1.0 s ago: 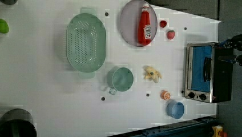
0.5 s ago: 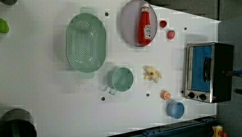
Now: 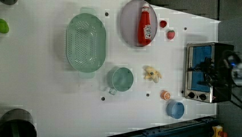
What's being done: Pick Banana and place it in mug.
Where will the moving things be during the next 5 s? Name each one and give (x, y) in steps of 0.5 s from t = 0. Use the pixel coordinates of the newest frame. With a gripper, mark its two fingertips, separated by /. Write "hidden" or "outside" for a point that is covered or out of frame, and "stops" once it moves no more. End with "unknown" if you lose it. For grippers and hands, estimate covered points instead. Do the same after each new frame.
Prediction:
peeled toy banana: (152, 74) (152, 74) (153, 73) (153, 71) (156, 71) (172, 72) (178, 72) (140, 90) (127, 86) (125, 83) (123, 82)
black robot gripper: (188, 70)/(197, 83) (169, 66)/(181, 73) (159, 67)/(166, 72) (149, 68)/(152, 71) (153, 68)/(156, 70) (169, 69)/(173, 72) (174, 69)/(179, 72) (137, 86)/(141, 90) (124, 82)/(129, 86) (135, 75)/(144, 84) (158, 68)/(170, 83)

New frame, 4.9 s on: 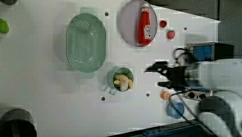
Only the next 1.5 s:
black robot gripper: (145, 70)/(158, 84) (199, 60)/(207, 79) (221, 69)/(232, 88) (228, 67)/(237, 86)

